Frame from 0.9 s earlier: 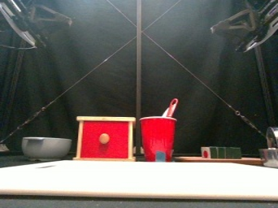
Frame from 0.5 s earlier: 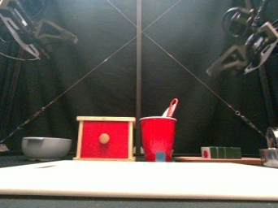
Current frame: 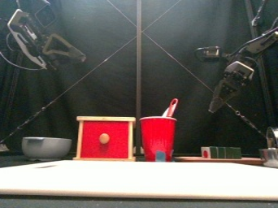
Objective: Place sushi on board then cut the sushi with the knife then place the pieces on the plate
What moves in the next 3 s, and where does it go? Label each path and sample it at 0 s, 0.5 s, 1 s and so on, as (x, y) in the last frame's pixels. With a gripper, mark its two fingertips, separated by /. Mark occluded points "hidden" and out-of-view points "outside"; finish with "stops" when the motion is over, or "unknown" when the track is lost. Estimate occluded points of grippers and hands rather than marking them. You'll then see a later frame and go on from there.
green toy sushi roll: (221, 153) (221, 153) (221, 153) (218, 148) (209, 136) (201, 125) (196, 118)
robot's right gripper: (211, 104)/(209, 106) (218, 124)/(212, 123) (221, 145)/(212, 142) (220, 152)/(214, 151) (212, 117)/(214, 124) (201, 103)/(211, 115) (172, 111)/(195, 120)

